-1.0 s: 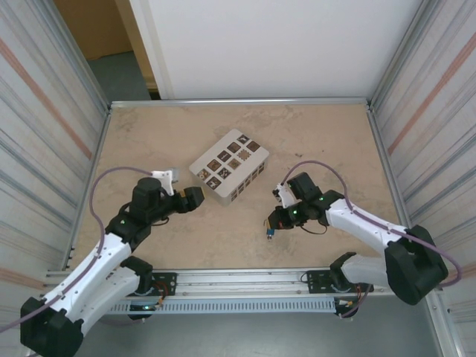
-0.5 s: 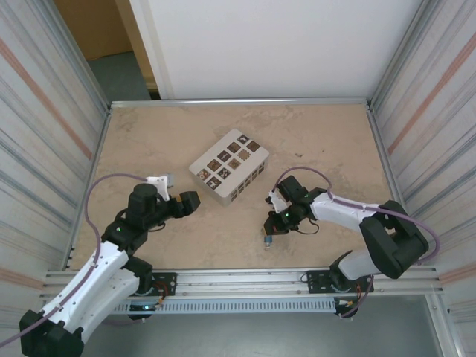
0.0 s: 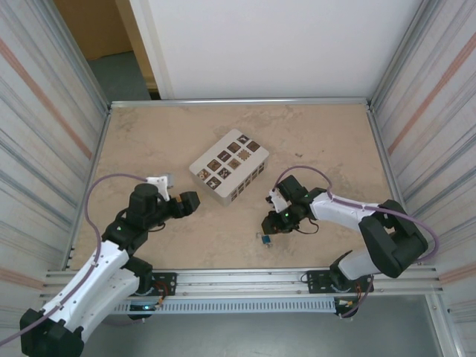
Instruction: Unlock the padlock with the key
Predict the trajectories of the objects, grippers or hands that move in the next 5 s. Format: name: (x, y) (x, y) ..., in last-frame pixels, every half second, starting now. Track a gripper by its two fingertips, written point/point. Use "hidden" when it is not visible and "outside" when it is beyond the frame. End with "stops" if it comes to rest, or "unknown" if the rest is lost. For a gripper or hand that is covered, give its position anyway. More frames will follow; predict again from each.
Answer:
robot's left gripper: (183, 199)/(199, 196) (177, 197)/(194, 194) (177, 197)/(195, 193) (174, 195)/(194, 189) (162, 187)/(184, 180) (146, 177)/(171, 171) (137, 178)/(164, 173) (135, 175)/(163, 173) (139, 175)/(166, 174) (140, 168)/(167, 169) (141, 173)/(167, 173)
robot's right gripper: (263, 232)/(269, 231) (271, 216)/(282, 214) (284, 203)/(298, 201) (297, 189)/(319, 189) (314, 182)/(339, 185) (324, 180)/(350, 186) (320, 174)/(344, 179) (317, 168)/(341, 169) (317, 165)/(341, 167) stops

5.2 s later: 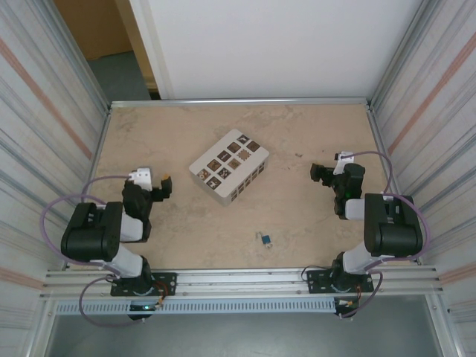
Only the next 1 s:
robot's left gripper: (140, 176)/(165, 176) (145, 162)/(169, 163) (146, 165)/(171, 166)

